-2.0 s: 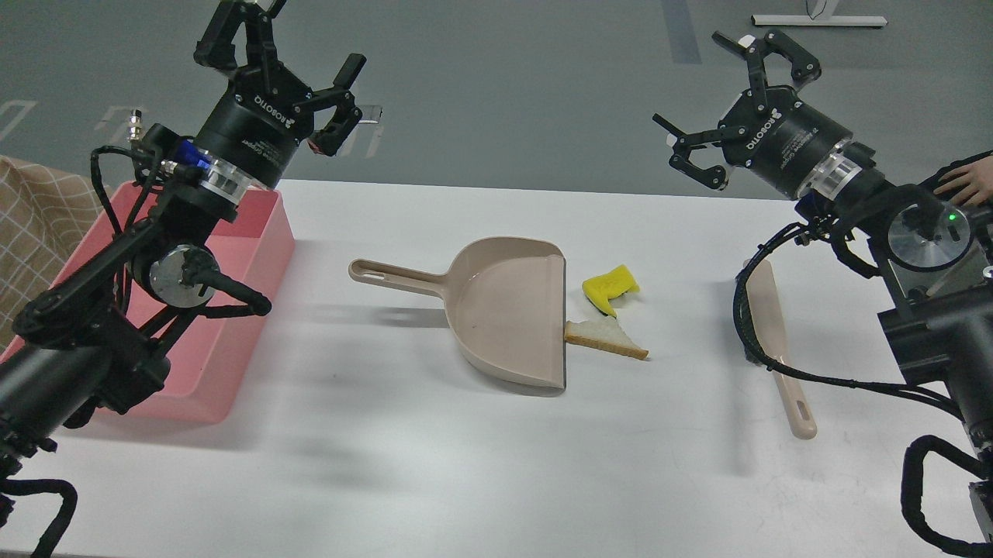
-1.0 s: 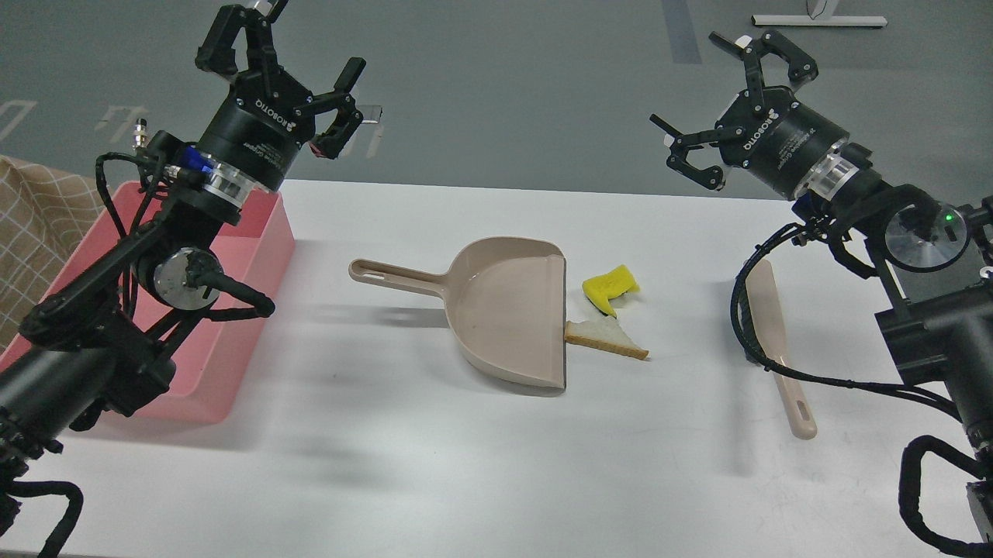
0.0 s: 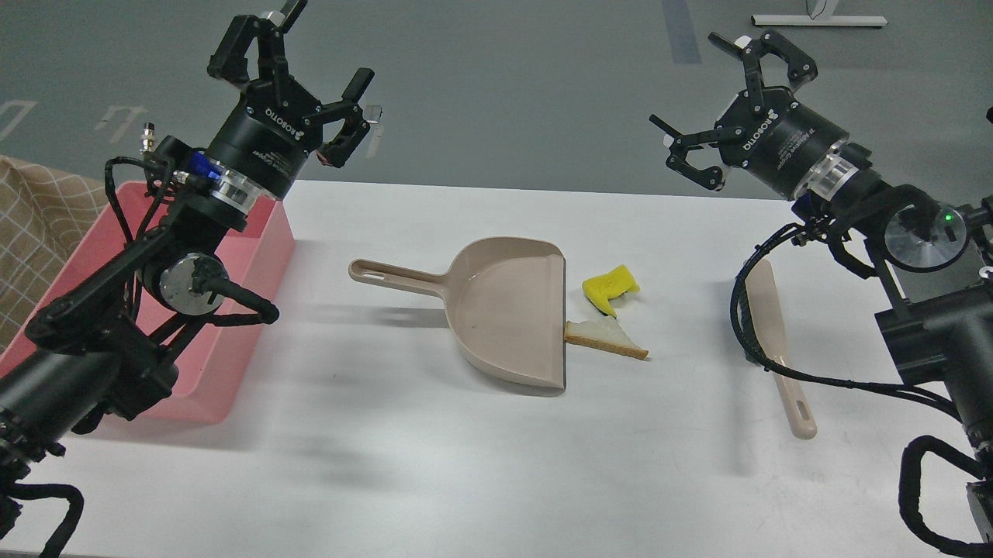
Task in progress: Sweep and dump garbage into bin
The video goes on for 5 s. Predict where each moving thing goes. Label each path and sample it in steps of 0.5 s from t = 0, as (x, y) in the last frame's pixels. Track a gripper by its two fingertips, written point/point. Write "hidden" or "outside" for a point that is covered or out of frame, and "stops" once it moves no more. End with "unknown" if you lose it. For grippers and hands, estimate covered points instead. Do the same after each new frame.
robot's left gripper: outside/(369, 66) (318, 14)/(377, 81) (351, 44)/(389, 106) (381, 160)/(377, 194) (399, 269)/(375, 283) (403, 296)/(377, 312) (402, 281)/(373, 299) (412, 262)/(383, 280) (404, 258)/(398, 263) (404, 259)/(404, 259) (409, 244)/(409, 244)
robot's right gripper: (713, 37)/(657, 111) (712, 37)/(656, 111) (712, 35)/(656, 110) (713, 36)/(657, 111) (713, 35)/(657, 110) (712, 35)/(656, 110) (713, 38)/(657, 112) (713, 39)/(657, 113) (713, 39)/(658, 113) (718, 43)/(666, 118) (719, 89)/(711, 167)

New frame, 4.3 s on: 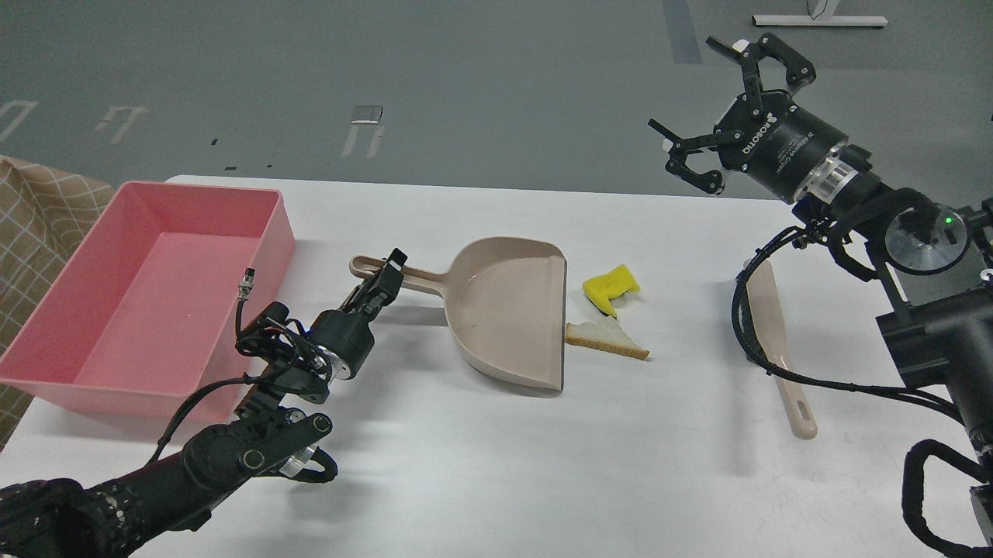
beige hand brush: (771, 338) (771, 338) (771, 338) (771, 338) (771, 338) (771, 338) (771, 338) (758, 330) (717, 323) (671, 336) (618, 339)
yellow sponge piece: (610, 288) (610, 288) (610, 288) (610, 288) (610, 288) (610, 288) (610, 288) (610, 288) (610, 288) (601, 290) (562, 288)
triangular bread slice: (605, 338) (605, 338) (605, 338) (605, 338) (605, 338) (605, 338) (605, 338) (605, 338) (605, 338) (600, 337) (567, 330)
robot's left gripper: (402, 261)/(402, 261) (408, 246)/(408, 246) (408, 238)/(408, 238) (411, 239)/(411, 239) stops
robot's right gripper: (711, 41)/(656, 115) (724, 70)/(696, 151) (710, 172)/(751, 217) (751, 267)/(811, 287) (770, 357)/(828, 372) (766, 373)/(803, 383) (772, 381)/(793, 386) (769, 371)/(769, 371) (732, 370)/(732, 370) (677, 389)/(677, 389) (626, 383)/(626, 383)

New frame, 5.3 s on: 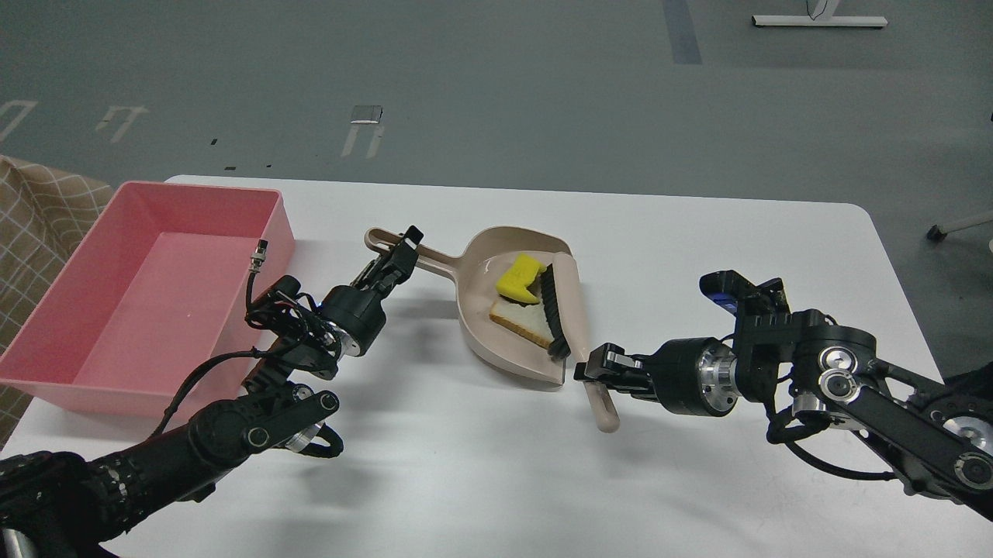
beige dustpan: (503, 298) (504, 295) (494, 288) (491, 281) (471, 230) (393, 182) (305, 159) (202, 175) (110, 190) (87, 206) (36, 212)
beige hand brush: (576, 332) (563, 318) (599, 301) (645, 278) (683, 277) stops
yellow sponge piece: (520, 279) (501, 269) (493, 264) (489, 257) (472, 211) (395, 161) (310, 137) (215, 154) (136, 170) (147, 189) (231, 253)
triangular bread slice: (524, 321) (505, 321) (496, 315) (494, 308) (478, 261) (398, 215) (307, 190) (207, 206) (120, 223) (94, 241) (51, 248)
robot's left gripper: (417, 235)/(417, 235) (418, 232)/(418, 232) (407, 223)/(407, 223) (398, 217)/(398, 217) (379, 179)/(379, 179) (297, 116)/(297, 116) (175, 89)/(175, 89) (60, 95)/(60, 95) outside outside outside
robot's right gripper: (586, 379)/(586, 379) (569, 364)/(569, 364) (602, 354)/(602, 354) (657, 322)/(657, 322) (690, 322)/(690, 322) (691, 323)/(691, 323) (687, 324)/(687, 324) stops

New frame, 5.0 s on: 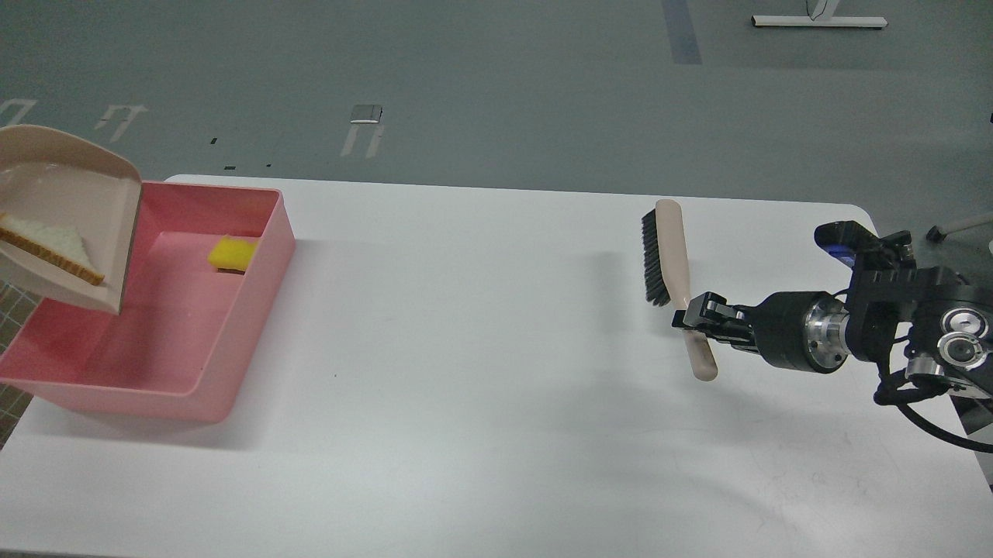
beige dustpan: (34, 212) (67, 197) (83, 167) (206, 125) (355, 143) (479, 213) (498, 249) (491, 269) (485, 274) (487, 274) (488, 281)
beige hand brush: (677, 279) (675, 278) (674, 277) (672, 277) (675, 276) (681, 275) (712, 278) (737, 283) stops
triangular bread slice: (50, 248) (189, 287) (224, 264) (227, 259) (227, 259) hidden (227, 259) stops
robot's left gripper: outside outside outside (53, 16)/(53, 16) (236, 62)/(236, 62) (379, 139)/(379, 139) (404, 185)/(404, 185) (392, 213)/(392, 213) (388, 222)/(388, 222) (392, 221)/(391, 228) (395, 213)/(390, 254)
robot's right gripper: (682, 324)/(682, 324) (680, 323)/(680, 323) (680, 324)/(680, 324) (678, 322)/(678, 322) (680, 321)/(680, 321) (688, 320)/(688, 320) (718, 323)/(718, 323) (739, 325)/(740, 326) (735, 326)/(738, 328) (730, 325)/(738, 331) (722, 321)/(744, 335)

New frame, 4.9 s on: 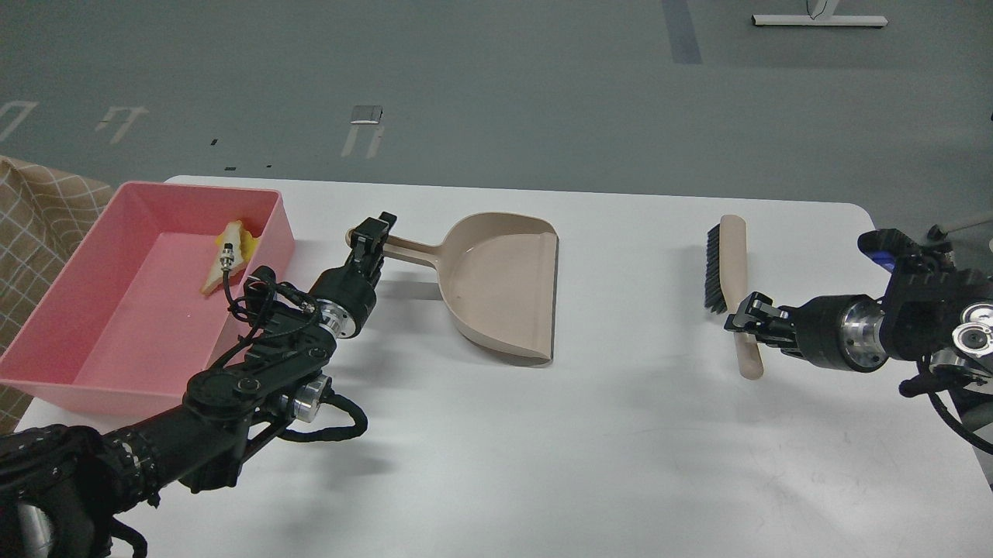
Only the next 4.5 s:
robot's left gripper: (395, 211)/(390, 247) (391, 218)/(388, 262) (384, 224)/(384, 269) (368, 236)/(372, 283) (340, 96)/(360, 154) outside outside outside outside outside/(402, 29)
robot's right gripper: (725, 322)/(742, 334) (717, 316)/(753, 340) (710, 311)/(755, 340) (711, 311)/(764, 339) (689, 149)/(724, 196) outside/(681, 70) outside outside/(623, 62) outside/(647, 50) (726, 16)/(666, 92)

